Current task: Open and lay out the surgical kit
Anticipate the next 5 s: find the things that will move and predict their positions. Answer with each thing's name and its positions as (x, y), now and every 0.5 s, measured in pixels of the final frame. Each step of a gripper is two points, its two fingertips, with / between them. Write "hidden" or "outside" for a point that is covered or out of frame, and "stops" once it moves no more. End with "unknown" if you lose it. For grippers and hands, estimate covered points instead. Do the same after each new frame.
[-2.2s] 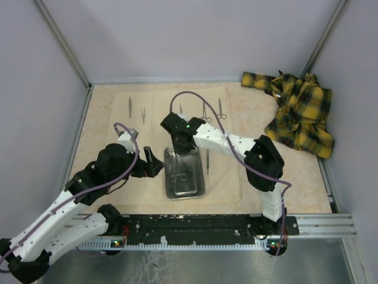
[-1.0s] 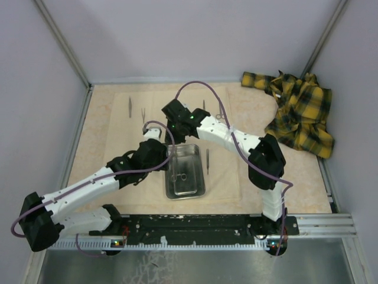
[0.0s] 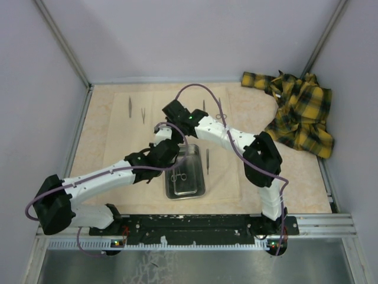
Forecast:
robot's left gripper: (164, 156)/(164, 156) (164, 156)/(164, 156) (161, 156)/(161, 156) (152, 133)/(152, 133) (153, 118)/(153, 118) (153, 118)/(153, 118) (152, 119)/(154, 119) (146, 110)/(150, 108) (134, 96)/(139, 95) (125, 96)/(130, 95) (129, 99)/(133, 98)
robot's right gripper: (163, 145)/(164, 145) (159, 142)/(165, 143) (174, 121)/(183, 125) (204, 129)/(213, 132) (208, 145)/(217, 148) (206, 147)/(215, 148) (205, 148)/(213, 150) (205, 150)/(213, 151) (205, 152)/(213, 154) (202, 157)/(210, 158) (200, 155)/(208, 157)

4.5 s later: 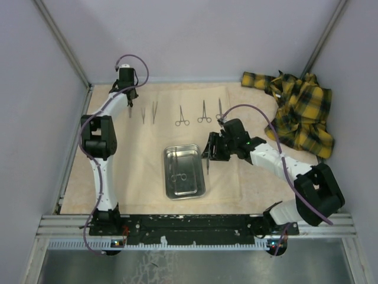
medium steel tweezers: (130, 107) (130, 107) (130, 107) (130, 108) (131, 110) (137, 111) (135, 110) (132, 108) (134, 111) stops
robot's left gripper: (126, 96)/(130, 95) (129, 99)/(133, 98) (127, 103)/(131, 102) (126, 104)/(128, 104) (129, 108)/(129, 108) (138, 107)/(138, 107) (135, 105)/(135, 105) (133, 104)/(133, 104) (132, 106)/(136, 106) (129, 99)/(136, 98) (131, 98)/(142, 96)
robot's right gripper: (202, 157)/(210, 158) (200, 155)/(208, 157) (199, 156)/(206, 157) (198, 156)/(206, 157) (199, 156)/(206, 157) (200, 156)/(207, 157) (201, 157)/(208, 158) (201, 157)/(208, 158) (200, 157)/(207, 158) (198, 159)/(205, 160) (185, 160)/(194, 160)

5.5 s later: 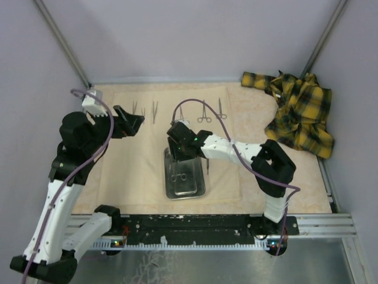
ring-handled steel forceps: (178, 171) (178, 171) (178, 171) (178, 171) (179, 171) (181, 171) (179, 161) (173, 133) (170, 126) (166, 121) (166, 119)
robot's left gripper: (125, 118)/(143, 117) (124, 126)/(141, 126) (124, 127)/(141, 127) (126, 129)/(143, 129) (128, 134)/(145, 134) (129, 139)/(146, 139) (130, 140)/(146, 140) (130, 142)/(147, 142) (130, 143)/(147, 143) (132, 145)/(148, 146) (132, 145)/(149, 145)
robot's right gripper: (173, 160)/(182, 158) (175, 159)/(182, 157) (173, 156)/(180, 154) (174, 155)/(177, 155) (176, 155)/(177, 155) (178, 153)/(178, 153) (176, 143)/(176, 143) (169, 111)/(169, 111) (169, 108)/(169, 108) (165, 106)/(165, 106) (164, 103)/(165, 103)

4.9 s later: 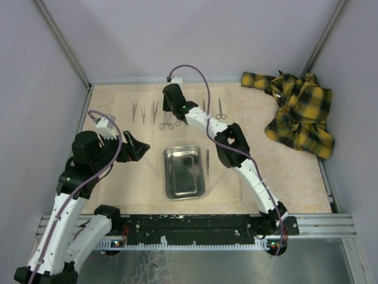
robot's left gripper: (132, 145)/(149, 145) (133, 145)/(149, 146) (132, 145)/(149, 145) (132, 144)/(148, 144) (128, 144)/(145, 145) (128, 153)/(145, 153) (134, 160)/(150, 160) (138, 162)/(153, 163) stops
robot's right gripper: (165, 104)/(165, 104) (166, 104)/(167, 104) (165, 102)/(167, 102) (168, 107)/(171, 107) (184, 109)/(193, 109) (202, 169)/(215, 167) (207, 174)/(220, 172) (204, 178)/(219, 176) (200, 180)/(216, 178) (204, 184)/(220, 183) (204, 183)/(221, 181)

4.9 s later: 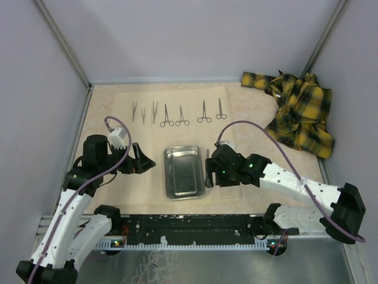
slim steel scalpel handle: (170, 164) (170, 164) (170, 164) (170, 164) (170, 164) (170, 164) (170, 164) (171, 164) (172, 165) (174, 167) (181, 168)
robot's right gripper: (206, 184)/(222, 183) (198, 181)/(213, 179) (180, 160)/(193, 157) (178, 160)/(190, 157) (178, 157)/(189, 154) (175, 156)/(184, 154) (171, 157)/(180, 155) (168, 157)/(176, 155) (173, 156)/(173, 155) (173, 155)/(173, 155) (179, 157)/(179, 157)

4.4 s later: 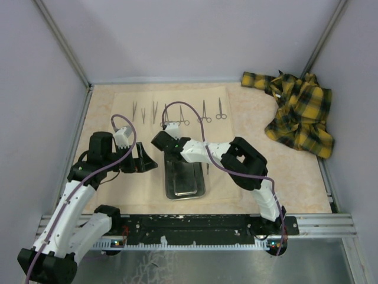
slim steel scalpel handle: (173, 166) (180, 168) (185, 169) (187, 167) (187, 167) stops
robot's left gripper: (142, 165)/(157, 165) (142, 165)/(157, 165) (142, 165)/(157, 165) (142, 165)/(157, 165) (142, 165)/(157, 165) (142, 165)/(157, 165) (143, 165)/(157, 165) (143, 165)/(157, 164) (142, 165)/(156, 165) (139, 160)/(154, 161) (150, 155)/(165, 156)
robot's right gripper: (173, 155)/(173, 155) (178, 157)/(178, 157) (184, 157)/(184, 157) (186, 153)/(186, 153) (186, 150)/(187, 150) (188, 150)/(188, 150) (190, 149)/(191, 149) (186, 158)/(192, 157) (183, 167)/(197, 164) (193, 168)/(211, 164) (200, 172)/(218, 169)

